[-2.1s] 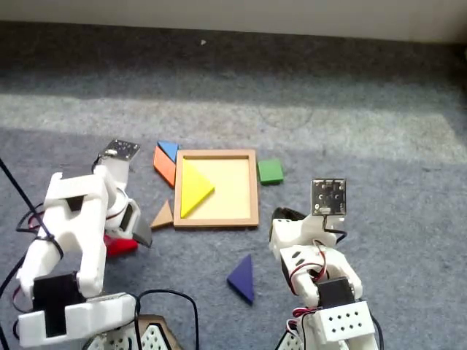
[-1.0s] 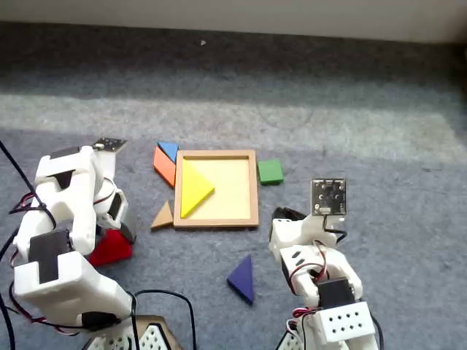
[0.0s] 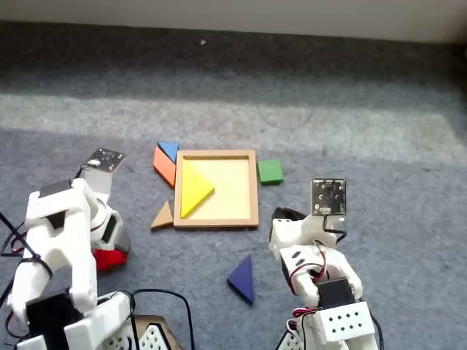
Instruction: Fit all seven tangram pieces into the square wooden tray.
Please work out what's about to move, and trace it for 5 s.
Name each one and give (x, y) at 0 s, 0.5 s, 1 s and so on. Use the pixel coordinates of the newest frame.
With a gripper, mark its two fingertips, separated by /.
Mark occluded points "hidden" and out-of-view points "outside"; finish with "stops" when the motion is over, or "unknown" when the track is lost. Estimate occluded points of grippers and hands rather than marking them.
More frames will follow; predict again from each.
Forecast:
large red triangle: (107, 252) (99, 258) (91, 267) (88, 269) (88, 270) (89, 270) (90, 268) (90, 265) stops
left gripper: (98, 244)/(127, 254) (91, 243)/(120, 253) (85, 242)/(110, 251) (76, 251)/(103, 259) (69, 279)/(90, 290) (68, 289)/(89, 300) (71, 288)/(92, 298) (74, 285)/(95, 295) (76, 282)/(97, 293) (74, 280)/(96, 290) (74, 278)/(97, 288)

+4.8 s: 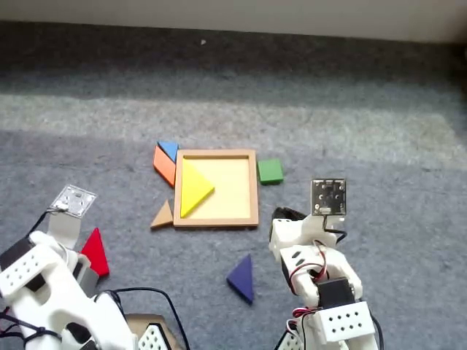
large red triangle: (90, 261) (90, 261) (90, 261) (90, 261) (90, 261) (90, 261) (90, 263) (91, 271) (92, 279) stops
left gripper: (73, 279)/(95, 288) (75, 278)/(100, 287) (77, 277)/(106, 286) (79, 276)/(111, 284) (78, 273)/(116, 281) (74, 265)/(113, 274) (76, 259)/(112, 269) (86, 255)/(115, 264) (95, 250)/(118, 258) (89, 261)/(108, 268) (74, 282)/(89, 288)

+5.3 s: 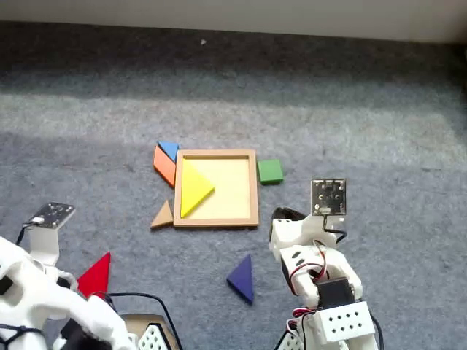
large red triangle: (92, 282) (102, 258) (112, 233) (120, 214) (120, 214) (120, 214) (117, 211) (114, 207) (111, 203) hidden hidden
left gripper: (64, 295)/(77, 300) (75, 271)/(90, 278) (86, 248)/(102, 257) (95, 227)/(113, 238) (99, 215)/(122, 227) (98, 214)/(124, 232) (99, 211)/(121, 229) (100, 207)/(117, 223) (101, 203)/(113, 217) (137, 189)/(148, 204) (177, 178)/(185, 193)
right gripper: (275, 212)/(282, 209) (275, 212)/(282, 209) (275, 212)/(282, 209) (275, 212)/(282, 209) (275, 212)/(282, 209) (275, 212)/(282, 209) (275, 212)/(282, 209) (275, 212)/(282, 209) (275, 212)/(282, 209) (283, 210)/(290, 208) (289, 205)/(296, 203)

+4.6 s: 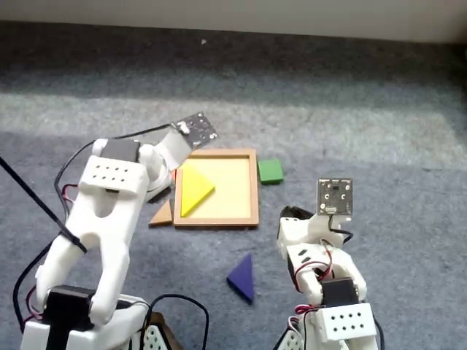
left gripper: (144, 187)/(155, 201) (185, 176)/(193, 191) (218, 167)/(222, 184) (217, 168)/(222, 190) (212, 153)/(218, 172) (198, 143)/(209, 158) (167, 150)/(180, 161) (128, 202)/(145, 211) (125, 234)/(144, 244) (108, 243)/(125, 248) (106, 245)/(122, 250)
right gripper: (285, 210)/(292, 208) (290, 204)/(298, 202) (294, 198)/(302, 198) (294, 198)/(302, 198) (294, 198)/(302, 198) (294, 201)/(302, 200) (292, 210)/(301, 209) (292, 215)/(300, 214) (294, 218)/(305, 217) (267, 200)/(285, 195) (234, 202)/(252, 192)

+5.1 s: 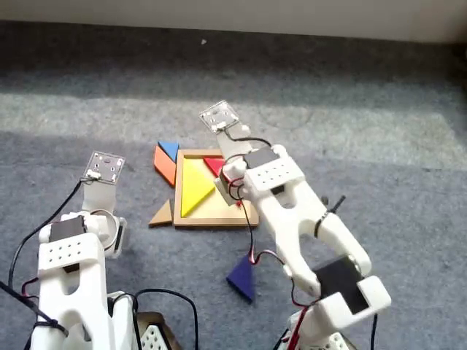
large red triangle: (230, 176) (230, 176) (233, 174) (233, 174) (233, 174) (233, 174) (230, 173) (226, 173) (222, 173) (220, 172) (223, 167)
right gripper: (228, 204)/(246, 192) (217, 192)/(238, 181) (218, 186)/(239, 174) (219, 187)/(239, 176) (221, 187)/(239, 178) (219, 191)/(238, 181) (215, 189)/(236, 178) stops

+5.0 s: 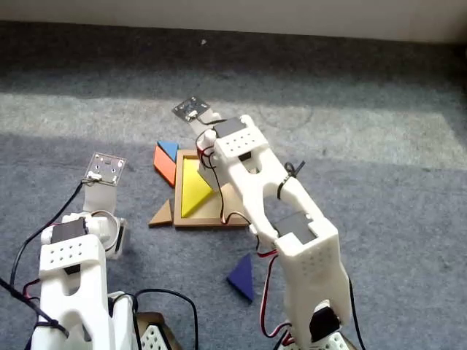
large red triangle: (223, 167) (223, 168) (227, 173) (229, 177) (227, 176) (223, 172) (222, 170) (221, 170) (221, 170) (224, 172) (235, 182)
right gripper: (215, 190)/(233, 179) (216, 192)/(235, 179) (217, 194)/(235, 181) (217, 195)/(235, 183) (218, 193)/(235, 181) (220, 188)/(238, 177) (218, 186)/(237, 175) (214, 185)/(233, 174) (210, 183)/(230, 172) (210, 181)/(230, 170) (223, 188)/(242, 178)

